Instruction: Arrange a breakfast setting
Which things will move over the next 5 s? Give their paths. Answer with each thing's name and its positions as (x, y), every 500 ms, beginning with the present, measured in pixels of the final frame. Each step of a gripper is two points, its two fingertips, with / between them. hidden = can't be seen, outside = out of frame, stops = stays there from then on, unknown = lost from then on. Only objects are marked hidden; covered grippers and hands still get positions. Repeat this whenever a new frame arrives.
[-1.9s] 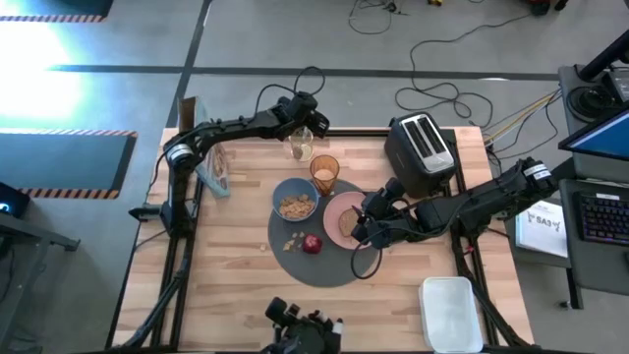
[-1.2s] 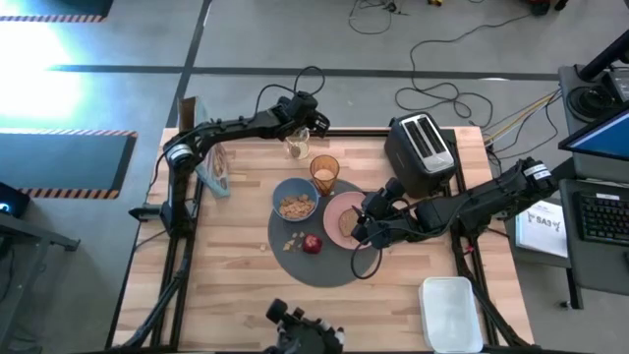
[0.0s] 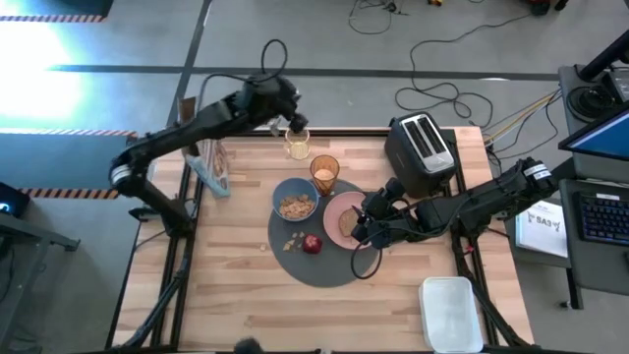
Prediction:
spoon with light blue handle: (282, 118) (272, 153) (271, 174) (269, 195) (267, 216) (268, 219) (269, 222) stops
robot's left gripper: (298, 92)/(300, 94) (293, 162)/(292, 165) (280, 212)/(278, 214) (264, 231)/(262, 232) (272, 239)/(269, 240) (274, 243)/(271, 244) (275, 245)/(272, 246) (276, 245)/(273, 246) (277, 245)/(273, 247) (283, 247)/(276, 252) (270, 243)/(265, 249)

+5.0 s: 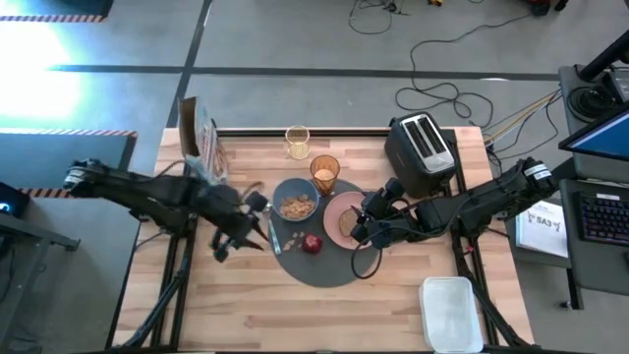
robot's left gripper: (270, 243)/(265, 249) (257, 244)/(254, 250) (256, 243)/(254, 250) (254, 246)/(251, 252) (243, 244)/(240, 250) (237, 240)/(234, 247) stops
robot's right gripper: (351, 205)/(360, 193) (351, 205)/(360, 193) (351, 205)/(360, 193) (351, 205)/(360, 193) (351, 205)/(360, 193) (351, 205)/(360, 193) (356, 197)/(365, 186) (391, 187)/(400, 178) (401, 192)/(407, 180) stops

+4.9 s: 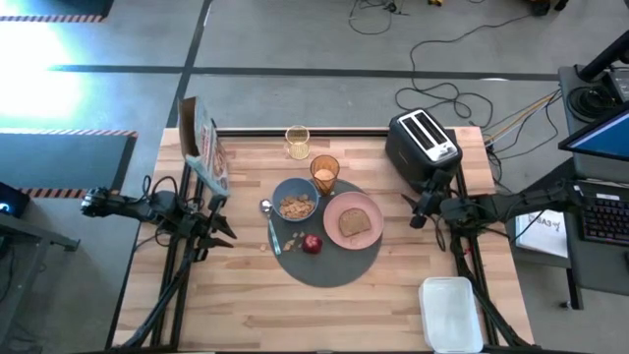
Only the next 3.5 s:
robot's right gripper: (402, 193)/(407, 181) (399, 204)/(402, 192) stops

